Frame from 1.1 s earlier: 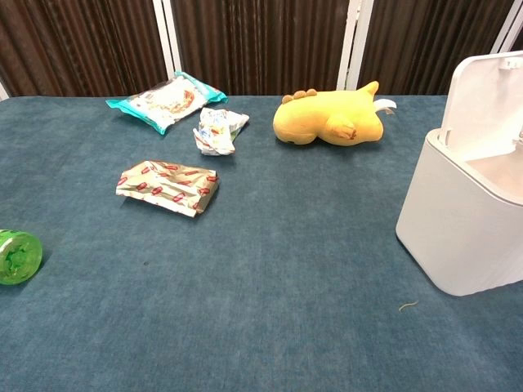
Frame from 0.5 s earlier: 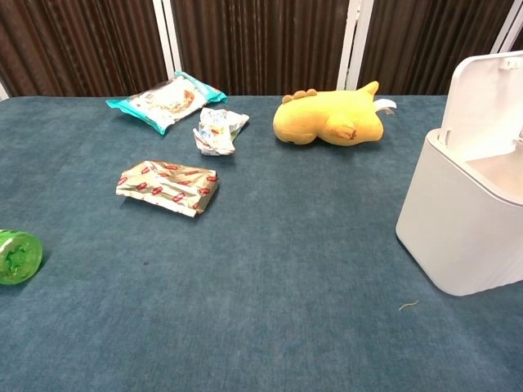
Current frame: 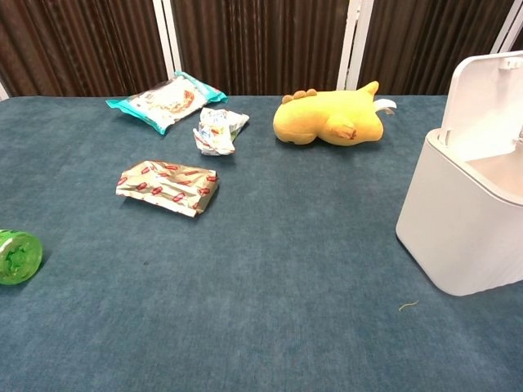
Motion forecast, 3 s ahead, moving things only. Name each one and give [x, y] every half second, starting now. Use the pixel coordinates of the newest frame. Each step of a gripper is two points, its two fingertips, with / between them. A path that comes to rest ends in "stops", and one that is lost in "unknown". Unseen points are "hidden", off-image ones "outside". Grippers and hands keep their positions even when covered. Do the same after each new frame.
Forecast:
white trash bin with hinged lid: [472, 186] [472, 186] [472, 190] [469, 203] stops
black robot gripper: outside [492, 33]/[495, 36] [476, 55]/[480, 58] outside outside outside outside

